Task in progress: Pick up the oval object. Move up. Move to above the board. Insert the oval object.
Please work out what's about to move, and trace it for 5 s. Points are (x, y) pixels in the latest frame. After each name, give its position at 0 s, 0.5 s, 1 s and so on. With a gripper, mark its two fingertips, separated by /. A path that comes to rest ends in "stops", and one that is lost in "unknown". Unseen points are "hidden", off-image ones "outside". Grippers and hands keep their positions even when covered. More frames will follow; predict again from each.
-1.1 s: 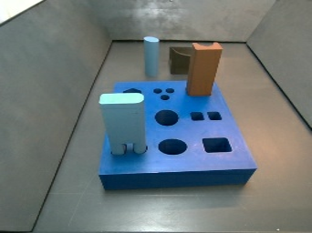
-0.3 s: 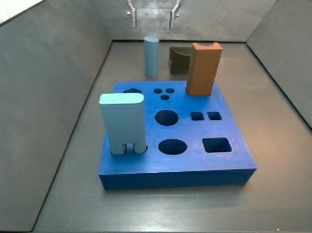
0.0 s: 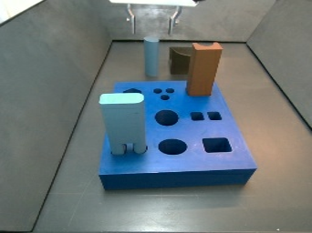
light blue oval peg: (151, 56) (151, 56) (151, 56) (150, 56) (149, 56) (149, 54) (150, 46) (161, 24) (179, 6) (188, 0) hidden
gripper: (169, 36)/(137, 35) (167, 50)/(136, 49) (164, 51)/(134, 50) (164, 51)/(133, 50) (156, 50)/(143, 50) (158, 50)/(144, 50) (158, 41)/(144, 41) (172, 17)/(156, 17) outside outside outside

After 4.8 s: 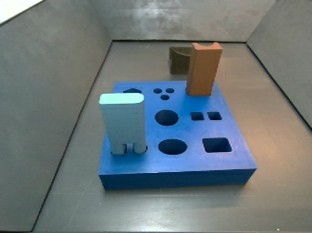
light blue oval peg: hidden hidden (164, 0) (172, 4) (179, 25) (186, 47) (194, 76) (189, 90) (181, 101) (183, 115) (178, 124)
gripper: outside outside outside outside outside (201, 39)/(179, 33) (207, 70)/(186, 60) (195, 88)/(183, 75) (180, 101)/(177, 86) (186, 124)/(185, 106) (176, 128)/(177, 109)

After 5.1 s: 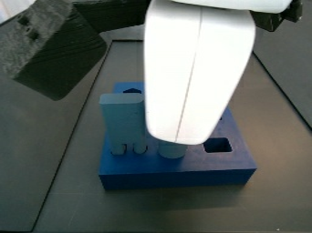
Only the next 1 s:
light blue oval peg: (175, 125) (174, 119) (184, 131)
light blue two-pronged peg: (124, 123) (124, 123) (132, 123)
gripper: (173, 129)/(175, 110) (173, 124)/(174, 106) (183, 138)/(184, 121)

